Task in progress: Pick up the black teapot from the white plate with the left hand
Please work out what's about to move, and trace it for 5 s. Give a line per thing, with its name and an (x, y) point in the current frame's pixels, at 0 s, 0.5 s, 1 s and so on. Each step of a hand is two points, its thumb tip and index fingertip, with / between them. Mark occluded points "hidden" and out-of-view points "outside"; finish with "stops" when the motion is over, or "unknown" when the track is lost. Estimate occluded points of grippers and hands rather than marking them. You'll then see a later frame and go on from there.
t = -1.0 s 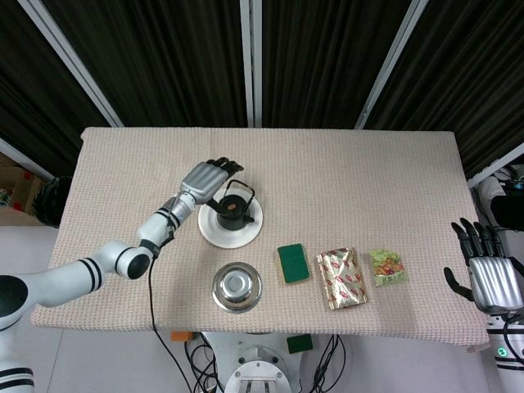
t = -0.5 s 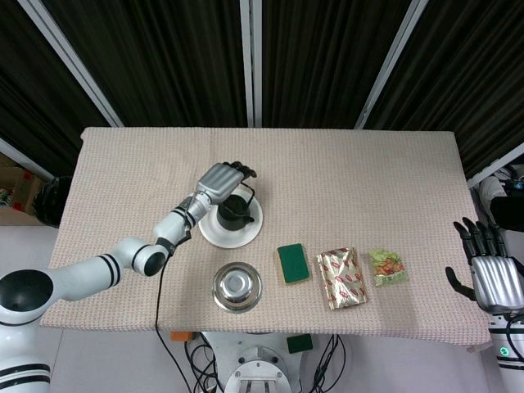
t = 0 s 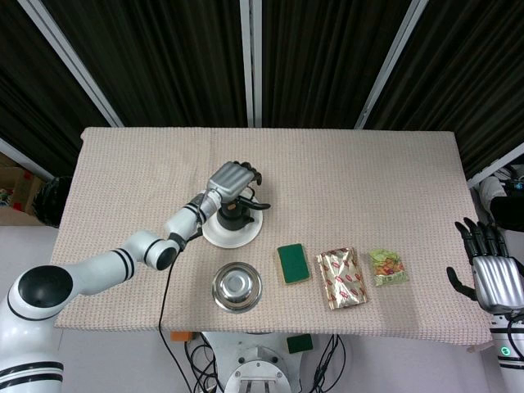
black teapot: (234, 209) (234, 209) (234, 209) (234, 209) (232, 210) (228, 207) (219, 205) (220, 196) (209, 195) stops
left robot hand: (269, 206)/(260, 183) (272, 210)/(255, 195) (268, 211)/(247, 198) (262, 213)/(240, 198) (260, 215)/(236, 199) (255, 213)/(232, 197) (254, 204)/(227, 192) (250, 192)/(223, 183) (242, 197)/(215, 183) (239, 193)/(213, 181) (237, 184)/(212, 180)

